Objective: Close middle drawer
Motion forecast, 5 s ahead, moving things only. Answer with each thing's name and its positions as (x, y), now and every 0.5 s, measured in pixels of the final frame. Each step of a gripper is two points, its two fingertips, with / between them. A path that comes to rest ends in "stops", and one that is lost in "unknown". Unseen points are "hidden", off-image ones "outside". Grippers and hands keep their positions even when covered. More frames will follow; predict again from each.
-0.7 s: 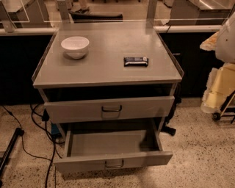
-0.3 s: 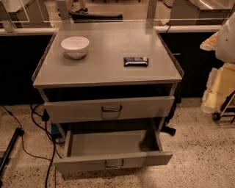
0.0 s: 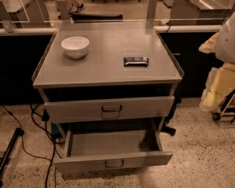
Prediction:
robot gripper: (199, 49)/(201, 108) (190, 81)/(190, 103) (183, 106)/(182, 114) (177, 128)/(176, 134) (170, 150)/(170, 154) (169, 154)/(170, 159) (167, 159)/(167, 163) (164, 164)/(163, 168) (159, 171)/(158, 175) (157, 171)/(157, 175) (155, 170)/(155, 173)

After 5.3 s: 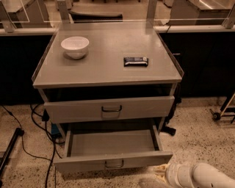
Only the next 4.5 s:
gray drawer with metal handle: (113, 147) (113, 147) (113, 147) (113, 146) (112, 142) (112, 137) (112, 133) (112, 129) (111, 126) (111, 124)
robot gripper: (153, 169)/(153, 171) (151, 168)/(151, 171) (149, 165)/(148, 168) (147, 161)/(146, 164) (143, 156)/(142, 159) (140, 152)/(139, 155) (137, 148)/(136, 150) (134, 143)/(133, 146) (130, 139)/(129, 141) (128, 138)/(127, 141)

